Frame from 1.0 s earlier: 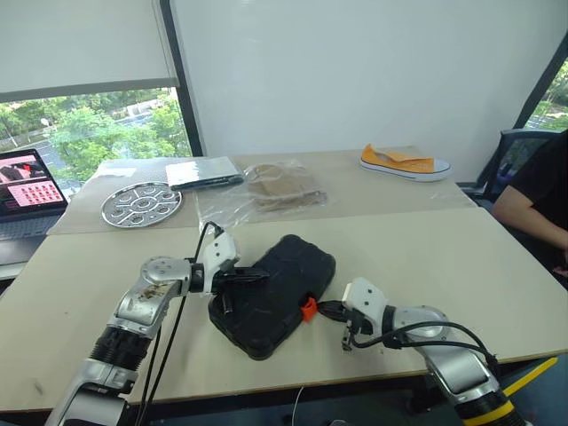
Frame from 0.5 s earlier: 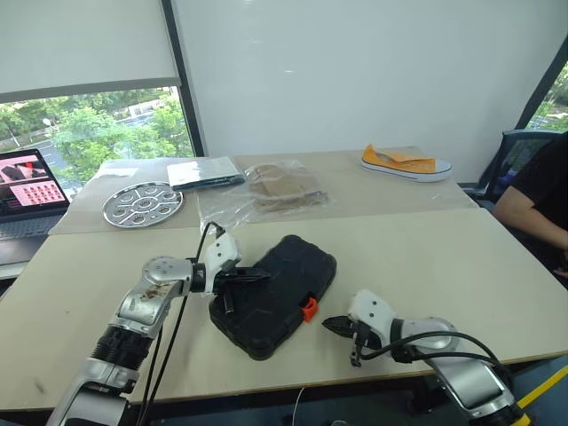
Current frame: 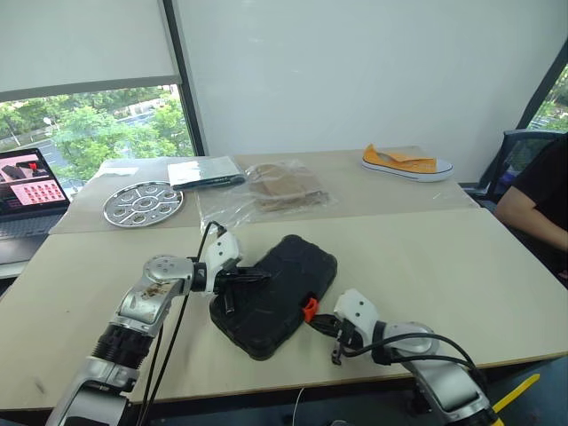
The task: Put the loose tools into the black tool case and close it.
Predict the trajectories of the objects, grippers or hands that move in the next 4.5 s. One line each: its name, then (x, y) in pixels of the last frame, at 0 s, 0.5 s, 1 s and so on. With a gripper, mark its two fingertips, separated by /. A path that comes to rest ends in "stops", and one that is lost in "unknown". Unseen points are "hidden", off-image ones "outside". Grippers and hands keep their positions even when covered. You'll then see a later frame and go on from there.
left gripper: (271, 274)/(271, 277) (270, 275)/(270, 278) (272, 274)/(272, 277) (273, 275)/(273, 278) (272, 276)/(272, 278) (269, 274)/(269, 277) (271, 275)/(271, 278) (269, 275)/(269, 278) (246, 275)/(249, 284) (195, 279)/(204, 303)
right gripper: (307, 319)/(307, 322) (312, 314)/(312, 318) (315, 313)/(315, 316) (317, 317)/(317, 319) (310, 316)/(310, 319) (306, 313)/(306, 317) (309, 312)/(309, 315) (307, 309)/(307, 312) (321, 306)/(319, 315) (367, 303)/(359, 325)

